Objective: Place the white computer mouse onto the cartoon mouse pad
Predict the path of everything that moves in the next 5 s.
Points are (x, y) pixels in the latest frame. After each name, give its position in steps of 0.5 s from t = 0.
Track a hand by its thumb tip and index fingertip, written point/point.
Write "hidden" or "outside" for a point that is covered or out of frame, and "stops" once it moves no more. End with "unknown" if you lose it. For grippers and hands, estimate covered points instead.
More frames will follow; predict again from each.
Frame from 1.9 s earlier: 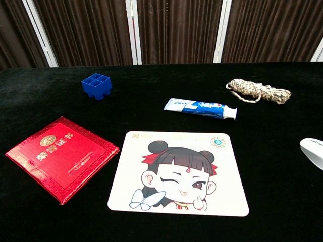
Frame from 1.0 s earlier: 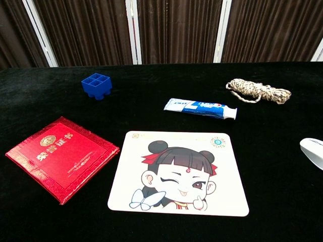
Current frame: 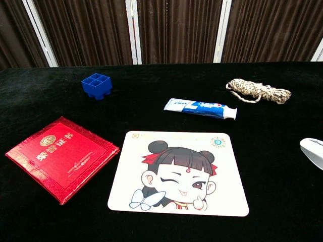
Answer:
five-fingered robot hand: outside (295, 145)/(288, 91) (288, 143)/(284, 97) (293, 146)/(289, 101) (303, 146)/(300, 103) (311, 146)/(309, 103) outside outside outside outside outside

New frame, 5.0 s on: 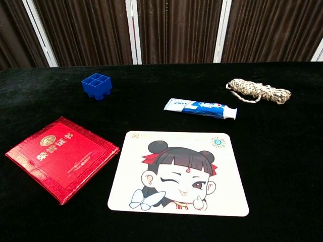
white computer mouse: hidden hidden hidden hidden (316, 137) (260, 141) (202, 153) (179, 152) (177, 154) (173, 160) (172, 164)
five-fingered robot hand: outside outside outside outside (322, 148)/(303, 128) (273, 154)/(244, 133) (218, 165)/(188, 146) (194, 164)/(166, 146) (191, 166)/(164, 148) (189, 166)/(161, 148) (193, 162)/(162, 140)

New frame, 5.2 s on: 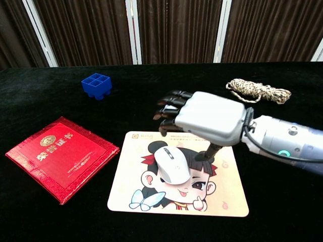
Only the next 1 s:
five-fingered robot hand: (196, 158)/(164, 135) (261, 118)/(235, 88) outside

